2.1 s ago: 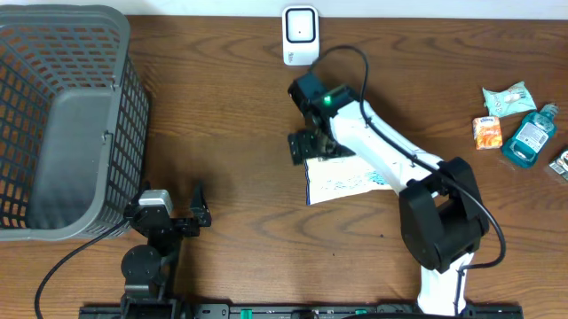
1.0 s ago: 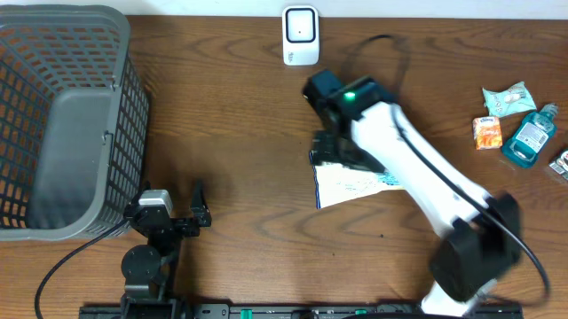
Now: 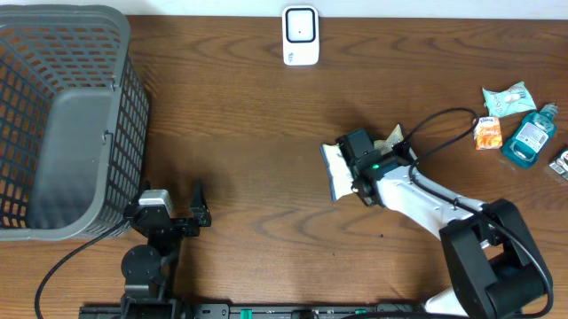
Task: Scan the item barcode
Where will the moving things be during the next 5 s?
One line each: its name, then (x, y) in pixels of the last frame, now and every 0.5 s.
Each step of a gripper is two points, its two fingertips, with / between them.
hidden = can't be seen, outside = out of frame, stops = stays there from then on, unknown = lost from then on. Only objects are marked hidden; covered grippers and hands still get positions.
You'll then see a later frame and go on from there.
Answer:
white snack bag with blue edges: (367, 165) (358, 183) (318, 176) (296, 135) (310, 141) (290, 108) (270, 87) (302, 74) (291, 98) (308, 131) (314, 130)
robot's right gripper: (367, 163)/(378, 181) (370, 186)/(370, 186) (326, 193)/(326, 193) (300, 124)/(300, 124) (320, 148)/(320, 148) (286, 72)/(286, 72) (271, 65)/(271, 65) (298, 82)/(298, 82) (296, 93)/(296, 93) (330, 109)/(356, 121) (319, 116)/(354, 124)

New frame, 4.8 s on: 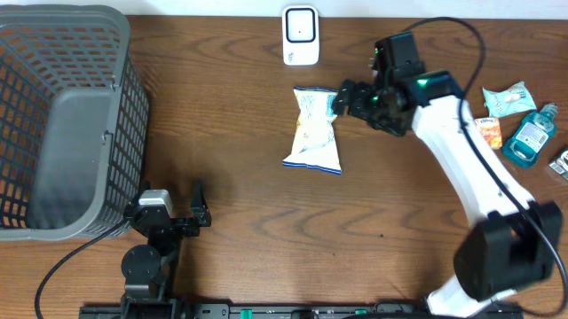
white snack bag with blue edges: (314, 130) (314, 130) (322, 117) (318, 81) (306, 30) (293, 19) (286, 22) (283, 30) (278, 38) (273, 47) (426, 38)
robot's right gripper: (331, 104)/(369, 117) (309, 119)/(336, 126) (322, 128)/(322, 128) (320, 51)/(320, 51) (306, 4)/(306, 4) (287, 12)/(287, 12) (284, 16)/(284, 16) (293, 1)/(293, 1) (284, 31)/(284, 31) (274, 49)/(274, 49) (365, 9)/(365, 9)

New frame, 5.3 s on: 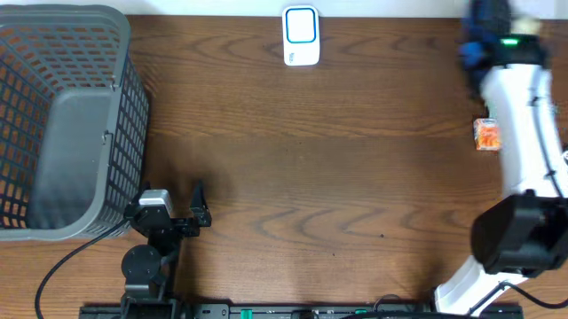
white snack bag with blue edges: (518, 32) hidden (543, 158) stops
robot's right gripper: (522, 71)/(522, 71) outside (556, 130)/outside (481, 77)/(538, 99) (538, 191)/outside outside outside (463, 165)/(513, 170) (419, 175)/(468, 173) (415, 180)/(465, 179) (416, 180)/(466, 179)

